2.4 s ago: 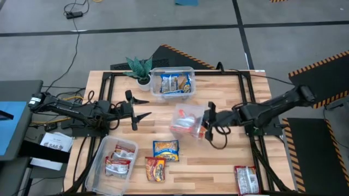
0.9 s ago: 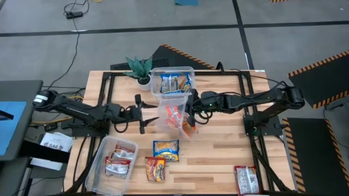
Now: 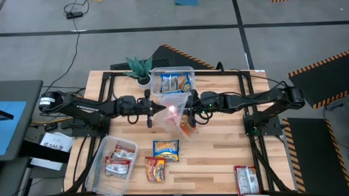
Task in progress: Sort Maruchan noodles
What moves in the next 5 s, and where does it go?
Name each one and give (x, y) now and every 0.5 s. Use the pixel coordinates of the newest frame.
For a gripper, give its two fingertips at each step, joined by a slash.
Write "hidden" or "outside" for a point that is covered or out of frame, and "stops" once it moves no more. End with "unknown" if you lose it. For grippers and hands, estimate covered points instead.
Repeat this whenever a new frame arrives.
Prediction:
clear plastic bin for orange noodle packets: (176, 116) (195, 122) (195, 122) (193, 121) (185, 119) (179, 117) (177, 116) stops
orange noodle packet: (175, 118) (185, 125) (186, 125) (185, 124) (177, 122) (172, 121) (170, 120) stops
orange noodle packet with white label: (186, 123) (202, 127) (203, 127) (201, 126) (194, 123) (188, 121) (186, 120) stops
robot's left gripper: (165, 111)/(165, 111) (160, 112)/(160, 112) (153, 107)/(153, 107) (147, 104)/(147, 104) stops
robot's right gripper: (177, 111)/(177, 107) (180, 112)/(182, 104) (206, 115)/(208, 110) (227, 123)/(227, 123) (215, 126)/(215, 125) (201, 110)/(201, 110) (207, 108)/(207, 108) (217, 137)/(218, 135) (191, 160)/(190, 153) (182, 158)/(179, 149) (179, 150)/(174, 143)

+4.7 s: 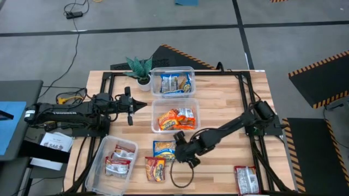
blue noodle packet: (166, 150) (166, 150) (166, 150) (166, 150) (165, 148) (179, 142) (197, 135) (214, 129) (218, 107) (219, 98) (220, 96)
robot's right gripper: (181, 156)/(177, 148) (176, 152)/(172, 145) (175, 152)/(175, 152) (171, 149)/(171, 149) (170, 152)/(170, 152) (188, 146)/(188, 146) (213, 145)/(213, 145) (220, 136)/(220, 136) (218, 112)/(218, 112) (215, 95)/(215, 95) (217, 96)/(217, 96)

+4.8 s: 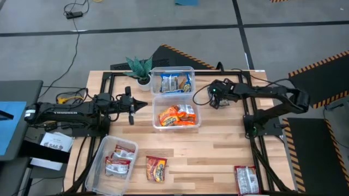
blue noodle packet: (219, 97) (220, 96) (220, 96) (220, 95) (221, 93) (217, 90) (197, 81) (182, 78) (174, 84) stops
robot's left gripper: (148, 103)/(148, 103) (148, 103)/(148, 103) (148, 103)/(148, 103) (148, 103)/(148, 103) (148, 103)/(148, 103) (148, 103)/(148, 103) (148, 102)/(148, 102) (148, 102)/(148, 102) (148, 102)/(148, 102) (154, 117)/(153, 119) (160, 138)/(156, 148)
robot's right gripper: (215, 94)/(216, 93) (221, 99)/(223, 97) (217, 102)/(224, 97) (215, 100)/(222, 96) (219, 98)/(219, 98) (221, 88)/(221, 88) (205, 76)/(205, 76) (181, 78)/(182, 77) (185, 82)/(189, 76) (194, 105)/(198, 97) (196, 105)/(201, 97)

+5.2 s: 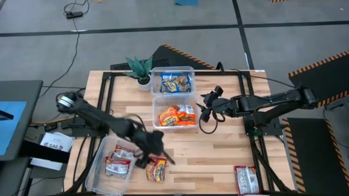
red noodle packet: (156, 169) (156, 169) (156, 167) (156, 165) (152, 162) (134, 158) (122, 154) (121, 149) stops
robot's left gripper: (161, 151)/(156, 161) (161, 159)/(155, 168) (162, 157)/(156, 164) (159, 160)/(156, 165) (159, 155)/(159, 155) (145, 148)/(145, 148) (120, 147)/(120, 147) (115, 138)/(117, 143) (131, 119)/(133, 127) (151, 109)/(151, 116) (152, 107)/(151, 114)
robot's right gripper: (196, 104)/(201, 96) (197, 100)/(202, 92) (197, 99)/(202, 92) (197, 99)/(202, 92) (197, 99)/(202, 92) (197, 99)/(202, 92) (197, 99)/(202, 92) (197, 99)/(202, 92) (197, 99)/(202, 92) (197, 99)/(202, 91) (208, 122)/(210, 114)

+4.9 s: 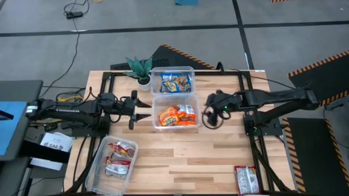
red noodle packet: (246, 180) (247, 180) (247, 180) (248, 180) (227, 174) (207, 167) (200, 161) (195, 156) (192, 153) stops
robot's right gripper: (201, 112)/(204, 104) (233, 147)/(234, 144) (242, 171)/(242, 171) (252, 175)/(252, 175) (249, 180)/(249, 180) (214, 167)/(214, 167) (197, 153)/(197, 153) (200, 152)/(201, 149) (196, 151)/(199, 142) (195, 147)/(198, 138) (193, 153)/(197, 144)

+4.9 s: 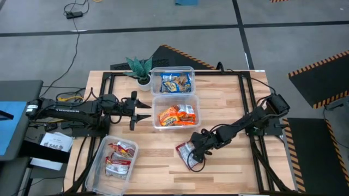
red noodle packet: (190, 154) (189, 153) (188, 151) (163, 149) (133, 151) (117, 157) (117, 164) (115, 169) stops
robot's left gripper: (151, 108)/(151, 115) (151, 106)/(151, 113) (149, 99)/(150, 106) (142, 99)/(142, 106) (141, 99)/(142, 106) (142, 99)/(142, 106) (142, 99)/(142, 106) (142, 99)/(142, 107) (142, 100)/(142, 107) (146, 101)/(146, 109) (147, 100)/(147, 101)
robot's right gripper: (193, 152)/(197, 143) (197, 148)/(197, 147) (194, 146)/(194, 145) (169, 135)/(169, 135) (139, 145)/(139, 144) (122, 150)/(122, 150) (122, 155)/(120, 150) (136, 153)/(131, 143) (173, 138)/(171, 128) (185, 129)/(186, 118) (193, 120)/(193, 114)

